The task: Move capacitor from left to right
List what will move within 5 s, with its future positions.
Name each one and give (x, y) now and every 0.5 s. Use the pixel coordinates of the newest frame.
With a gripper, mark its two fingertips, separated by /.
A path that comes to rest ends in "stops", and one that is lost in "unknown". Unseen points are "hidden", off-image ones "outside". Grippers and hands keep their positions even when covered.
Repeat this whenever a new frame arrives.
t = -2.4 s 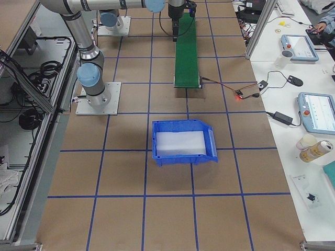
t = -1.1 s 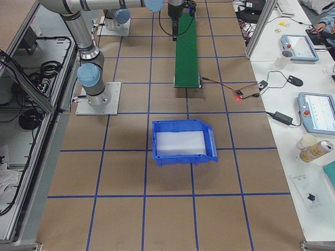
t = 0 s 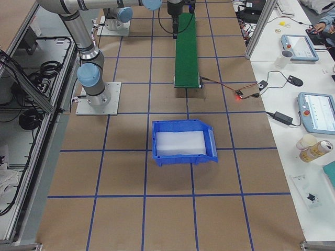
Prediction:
robot's left gripper: outside/(176, 0) outside/(175, 2) outside/(173, 3) outside/(172, 2) outside outside (188, 3)/(187, 5) (187, 10)/(186, 12) (186, 12)/(186, 14) (187, 2)/(187, 7) outside

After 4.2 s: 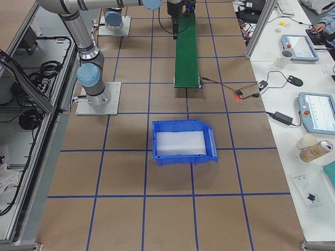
robot's left gripper: (186, 10)/(186, 13) outside/(187, 2) outside outside/(182, 0) outside/(182, 3) outside/(181, 4) (180, 0)/(180, 6) (180, 1)/(180, 7) (180, 1)/(180, 7) (180, 2)/(180, 8) (182, 2)/(182, 8)
robot's right gripper: (175, 29)/(175, 39) (174, 30)/(176, 39) (175, 31)/(176, 41) (184, 42)/(185, 52) (188, 54)/(189, 63) (187, 57)/(187, 68) stops

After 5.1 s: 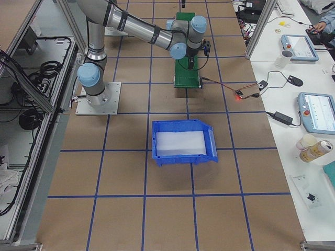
small dark cylindrical capacitor: hidden (188, 60) (188, 64) (191, 71) (195, 80) (198, 89) (192, 116) (185, 141) (185, 144) (184, 147) (184, 148)
robot's right gripper: (189, 58)/(189, 69) (189, 57)/(189, 69) (189, 57)/(188, 68) (188, 63)/(189, 72) (190, 70)/(190, 73) (201, 77)/(202, 80) (193, 115)/(194, 119) (183, 143)/(184, 148) (185, 132)/(188, 144) (185, 82)/(188, 95) (185, 42)/(186, 53)

